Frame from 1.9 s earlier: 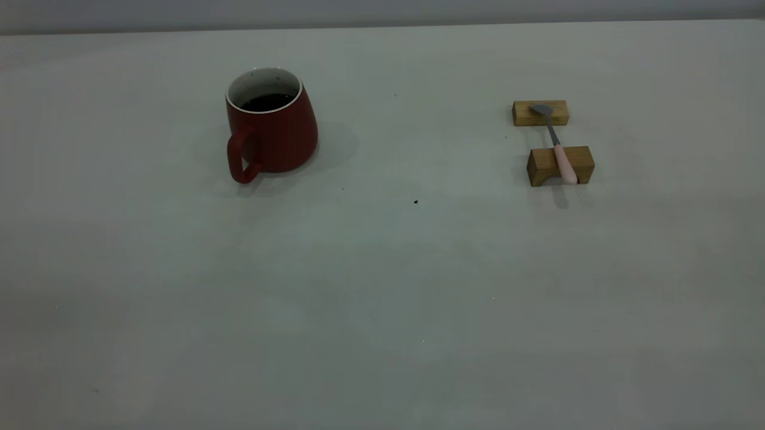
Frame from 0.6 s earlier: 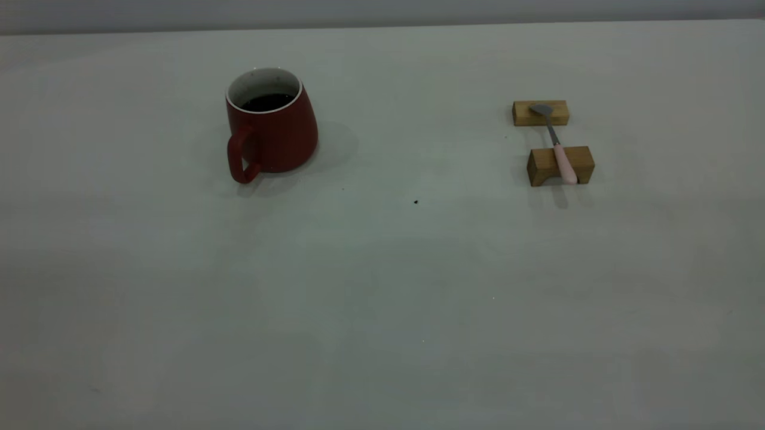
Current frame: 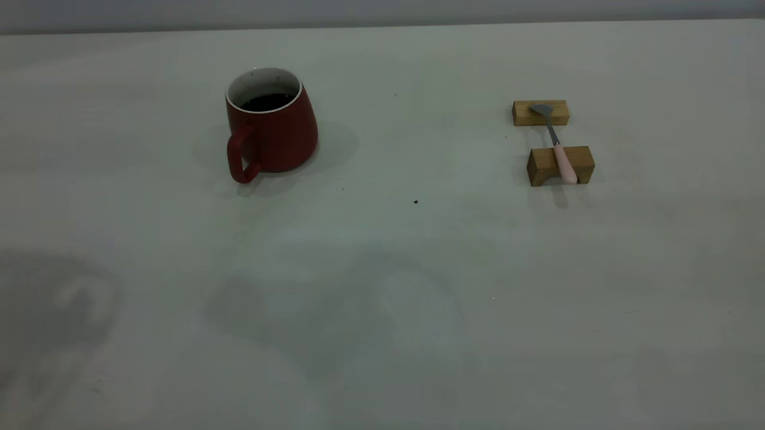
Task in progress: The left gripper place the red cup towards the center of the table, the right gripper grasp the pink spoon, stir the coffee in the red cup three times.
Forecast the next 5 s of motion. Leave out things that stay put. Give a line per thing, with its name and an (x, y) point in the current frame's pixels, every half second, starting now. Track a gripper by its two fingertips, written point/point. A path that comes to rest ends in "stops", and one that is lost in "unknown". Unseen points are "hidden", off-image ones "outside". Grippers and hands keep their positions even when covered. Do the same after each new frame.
red cup: (271, 123) (271, 123) (271, 123) (271, 123) (273, 122) (290, 124) (310, 127) (331, 129) (351, 136) (370, 143) (371, 143)
robot's left gripper: outside (116, 103)/(171, 118) (206, 140)/(251, 157) (224, 143)/(257, 155) (233, 152)/(248, 158) (234, 150)/(249, 156) (243, 149)/(258, 156) (281, 157)/(295, 164) (327, 172)/(341, 181) (323, 168)/(350, 185) outside/(300, 30)

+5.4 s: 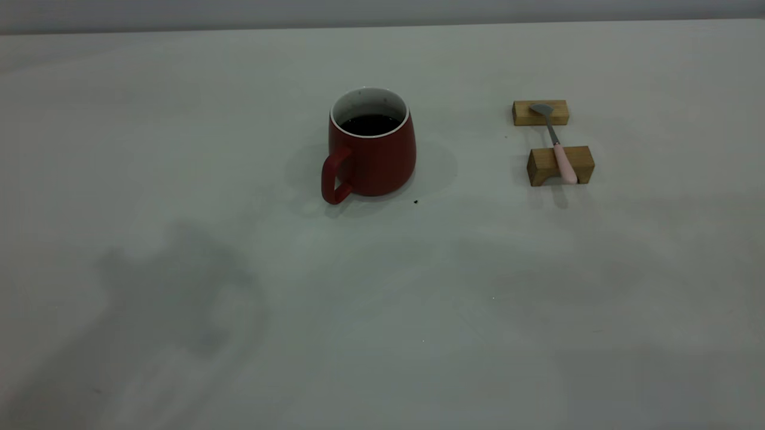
robot's right gripper: outside outside outside outside outside outside outside (605, 128)/(668, 137) (550, 161)/(601, 159) (544, 184)/(590, 178) (563, 185)/(579, 182)

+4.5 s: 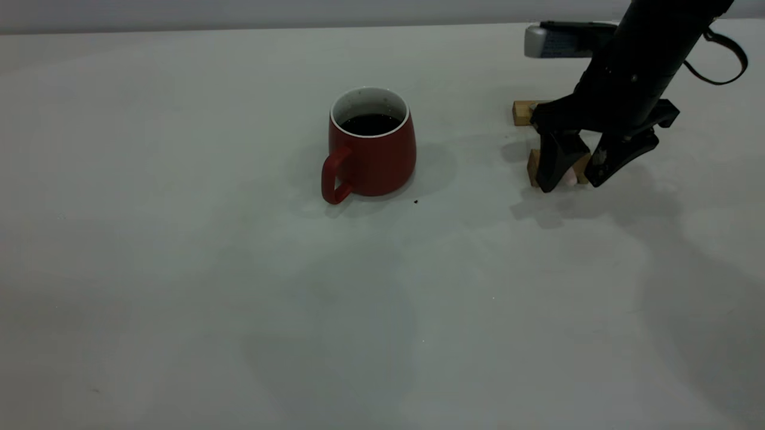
pink-handled spoon: (556, 143) (557, 140) (533, 64) (458, 4) (379, 54) (347, 82) (354, 98) (360, 91) (344, 104) (347, 107) (349, 111)
robot's right gripper: (544, 185)/(590, 179) (564, 185)/(578, 182) (539, 100)/(551, 101) outside outside (328, 48)/(324, 55) (347, 39)/(344, 47) (328, 39)/(325, 47) (317, 55)/(314, 63) (338, 58)/(337, 67) (329, 61)/(327, 70)

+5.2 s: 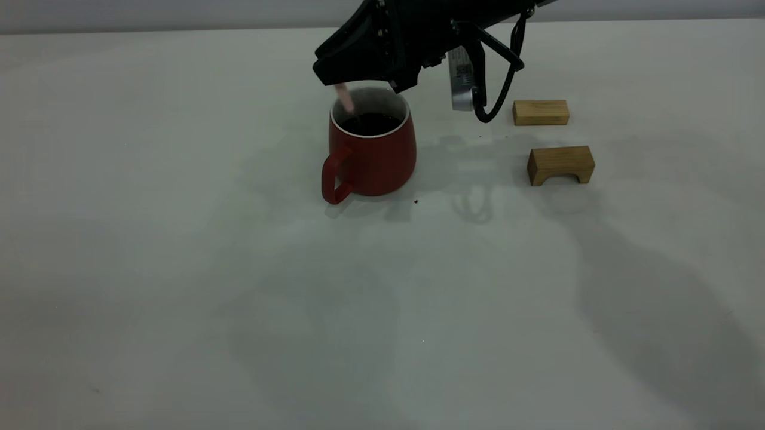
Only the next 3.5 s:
robot's right gripper: (324, 59)/(322, 74) outside/(351, 55) outside outside outside outside outside outside

